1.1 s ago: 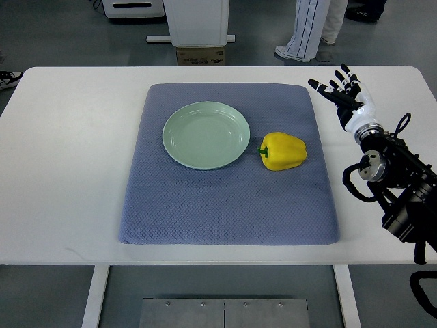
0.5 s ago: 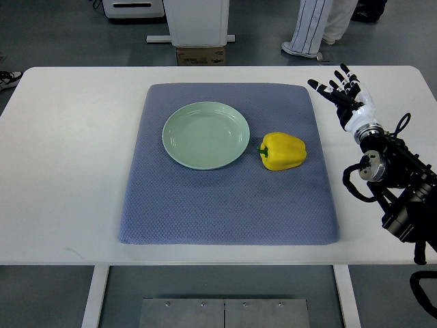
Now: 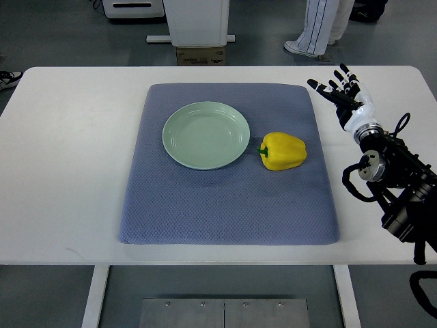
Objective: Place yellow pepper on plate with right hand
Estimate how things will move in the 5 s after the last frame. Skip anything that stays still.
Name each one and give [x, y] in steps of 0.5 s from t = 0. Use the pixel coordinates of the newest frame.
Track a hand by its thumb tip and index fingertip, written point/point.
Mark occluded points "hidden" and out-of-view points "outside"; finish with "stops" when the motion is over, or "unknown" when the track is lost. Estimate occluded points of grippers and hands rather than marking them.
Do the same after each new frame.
yellow bell pepper: [283, 151] [283, 151] [283, 151] [283, 151] [283, 151] [283, 151] [283, 151] [283, 151] [283, 151] [276, 137] [265, 114]
right robot hand: [308, 81]/[341, 64] [311, 80]/[345, 62] [313, 79]/[347, 60] [310, 87]/[341, 61] [303, 116]/[314, 78] [295, 144]/[288, 96] [287, 168]/[266, 111] [278, 171]/[258, 121] [277, 170]/[260, 131] [271, 155]/[256, 121] [258, 133]/[246, 97]

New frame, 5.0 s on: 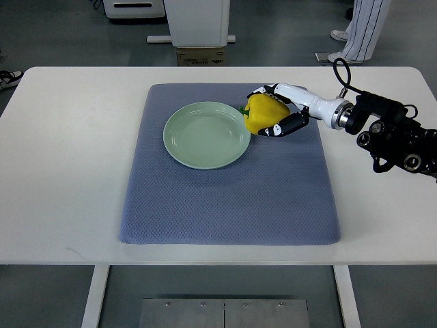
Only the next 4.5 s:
yellow bell pepper: [266, 114] [210, 121] [208, 124] [212, 135] [216, 133] stops
right robot hand: [259, 133]/[247, 96] [203, 140]/[191, 103] [201, 143]/[189, 107] [203, 154]/[193, 118] [210, 158]/[197, 101] [204, 146]/[197, 86] [247, 99]/[261, 45] [271, 90]/[292, 53] [295, 81]/[323, 61] [309, 76]/[341, 66]

